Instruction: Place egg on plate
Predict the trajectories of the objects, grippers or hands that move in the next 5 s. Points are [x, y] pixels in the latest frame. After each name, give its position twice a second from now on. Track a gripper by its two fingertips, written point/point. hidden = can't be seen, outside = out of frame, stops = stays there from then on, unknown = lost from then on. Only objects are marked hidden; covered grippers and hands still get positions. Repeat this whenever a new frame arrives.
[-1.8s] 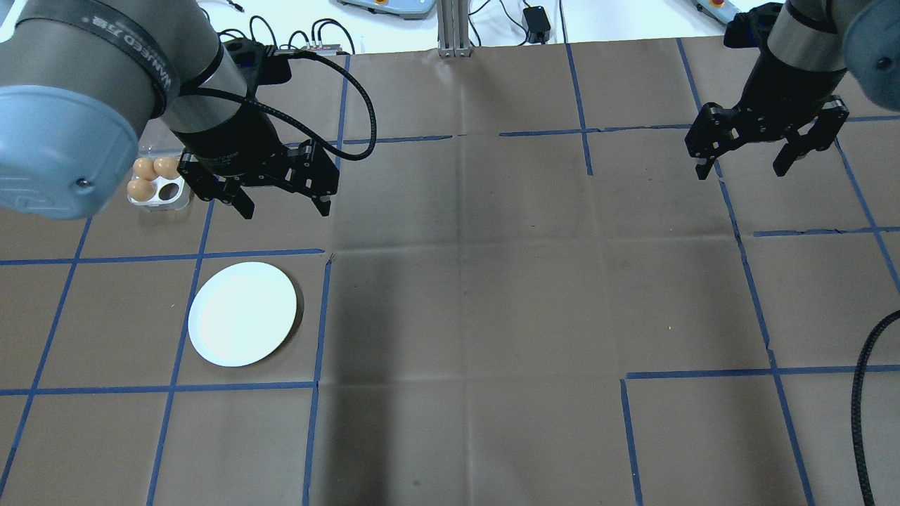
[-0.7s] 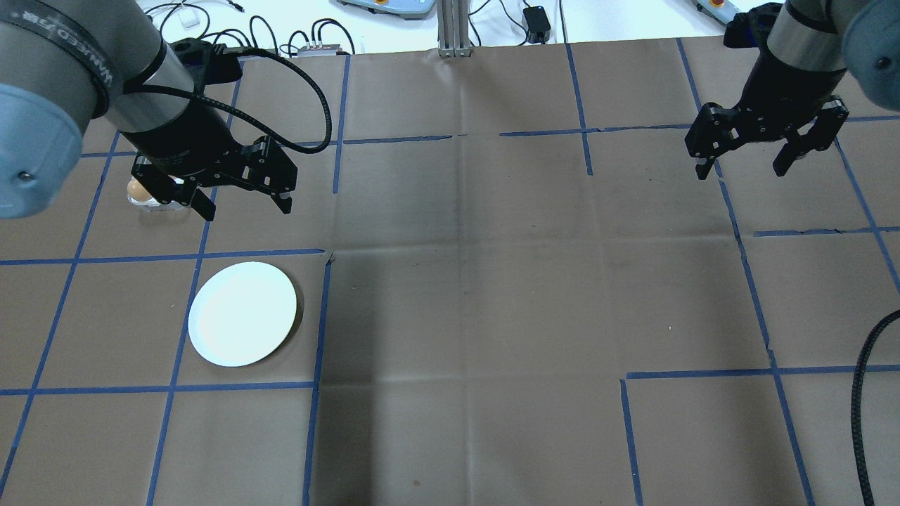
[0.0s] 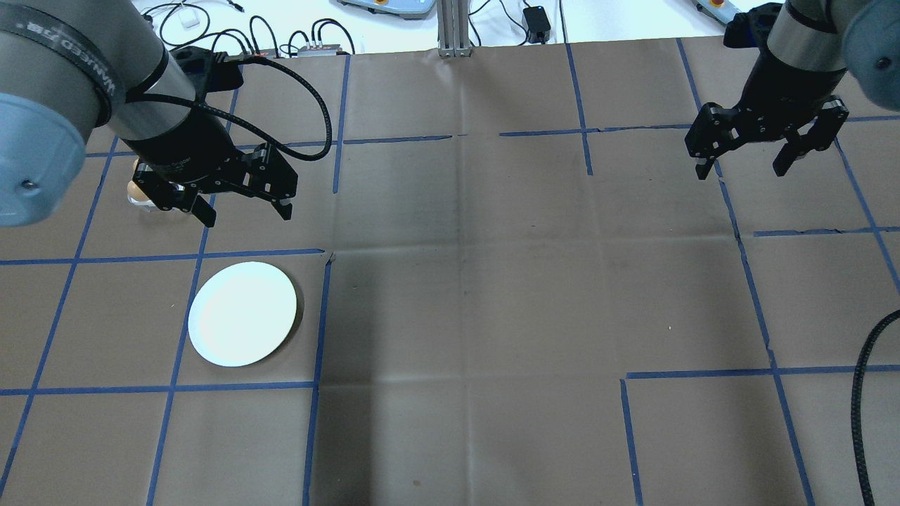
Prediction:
robot's left gripper: [217, 224]/[287, 218] [210, 231]/[278, 226] [123, 219]/[184, 216] [82, 215]/[134, 214] [88, 216]/[137, 213] [97, 211]/[143, 207] [107, 201]/[151, 198] [113, 197]/[154, 194] [121, 196]/[154, 193] [129, 195]/[147, 194] [131, 193]/[142, 193]

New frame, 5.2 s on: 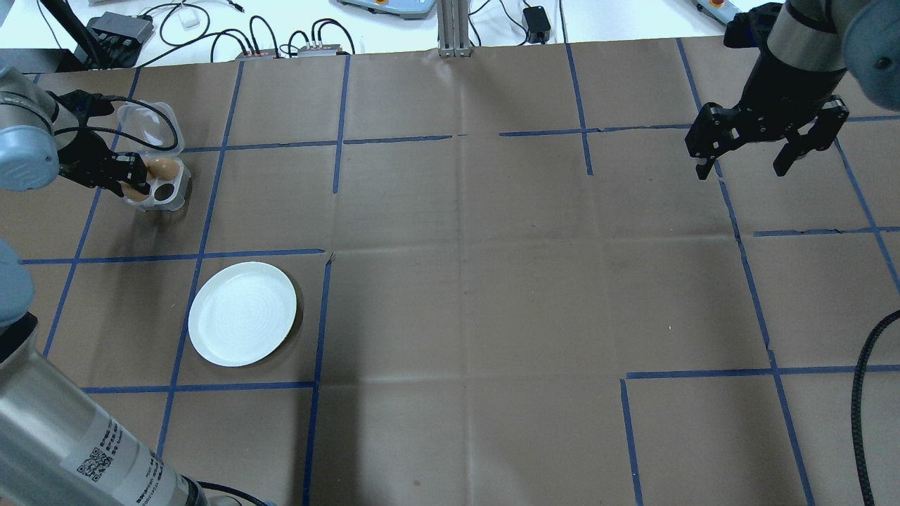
brown egg: [135, 190] [126, 185] [134, 198] [195, 249] [226, 296] [243, 289] [246, 286] [240, 285] [232, 279] stops
robot's left gripper: [132, 192]/[140, 192] [125, 187]/[129, 187] [135, 202]/[137, 202] [193, 250]/[196, 249] [204, 303]/[241, 294] [195, 300]/[240, 289] [154, 241]/[200, 239] [119, 180]/[152, 200] [122, 154]/[138, 184] [129, 147]/[138, 180] [133, 146]/[140, 179]

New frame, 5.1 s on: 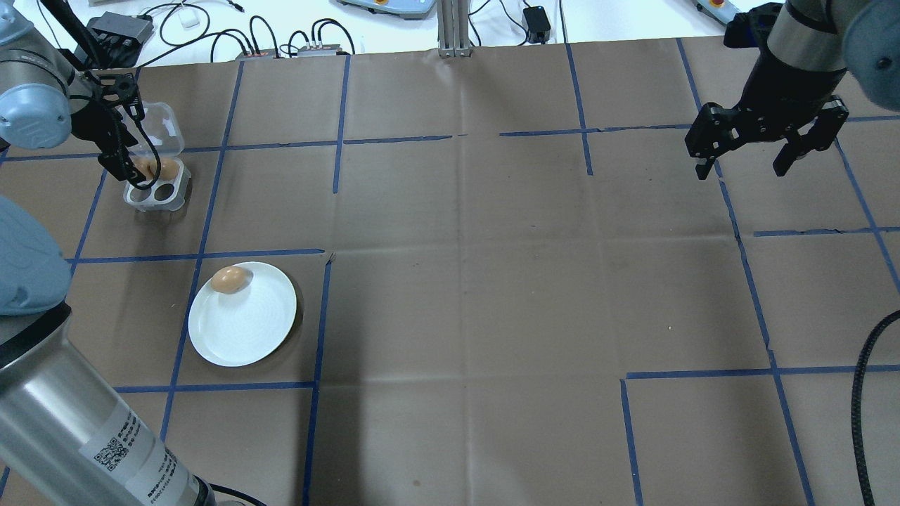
brown egg: [143, 167] [143, 167] [143, 167] [144, 167] [145, 167] [147, 168] [141, 165] [124, 157] [140, 187] [185, 245] [227, 290]
robot's left gripper: [133, 147]/[140, 180] [138, 157]/[144, 186] [138, 158]/[144, 186] [137, 157]/[144, 185] [140, 158]/[147, 184] [145, 171]/[146, 176] [139, 168]/[139, 168] [115, 159]/[115, 159] [124, 189]/[124, 189] [192, 248]/[192, 248] [226, 290]/[237, 296]

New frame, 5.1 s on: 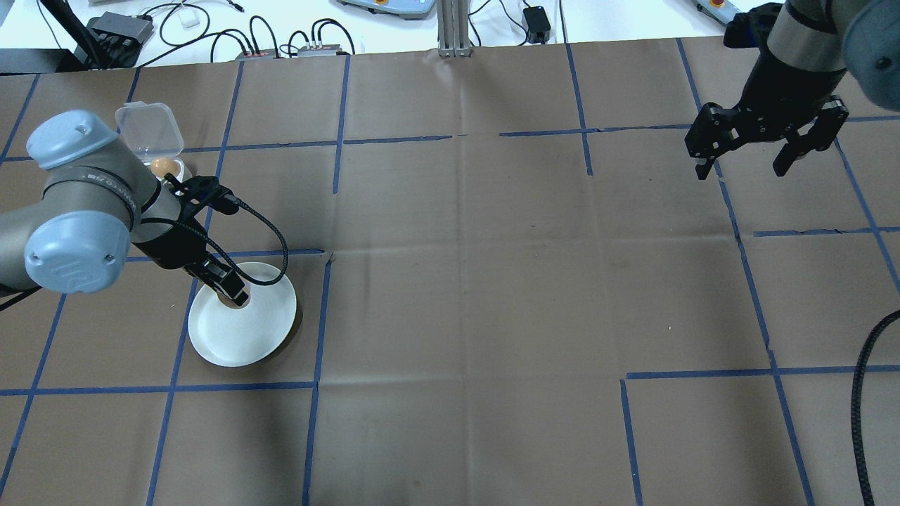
robot's left gripper: [225, 291]/[240, 300] [218, 296]/[252, 316] [195, 264]/[232, 284] [146, 204]/[187, 218] [137, 177]/[183, 174] [147, 163]/[185, 157] [143, 171]/[181, 165] [144, 175]/[179, 169] [150, 177]/[178, 172] [163, 176]/[170, 174] [160, 167]/[163, 167]

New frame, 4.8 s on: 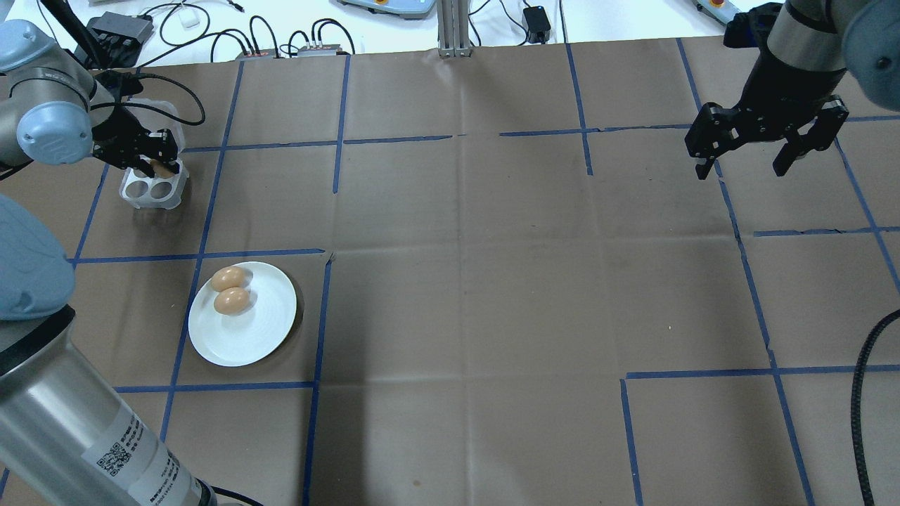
brown egg: [162, 167] [156, 161] [171, 179] [209, 235] [241, 284] [262, 279] [264, 289] [273, 285] stops
robot's left gripper: [164, 173]/[167, 172] [157, 165]/[158, 165] [170, 181]/[170, 181] [213, 242]/[214, 242] [226, 299]/[263, 285] [221, 304]/[267, 288] [199, 299]/[249, 284] [162, 290]/[222, 282] [152, 208]/[220, 208] [184, 160]/[253, 169] [192, 143]/[257, 157]

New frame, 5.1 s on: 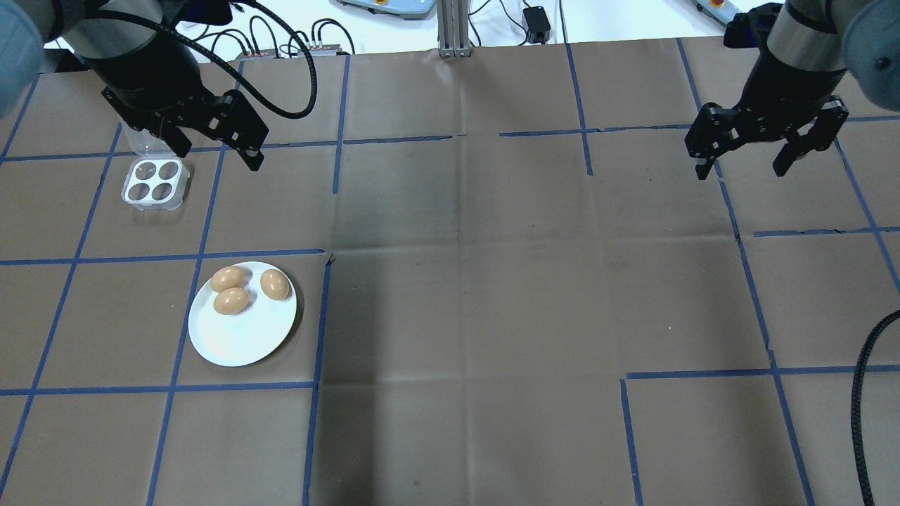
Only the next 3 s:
robot's left gripper: [192, 142]/[258, 156] [185, 145]/[253, 152] [180, 153]/[247, 156] stops

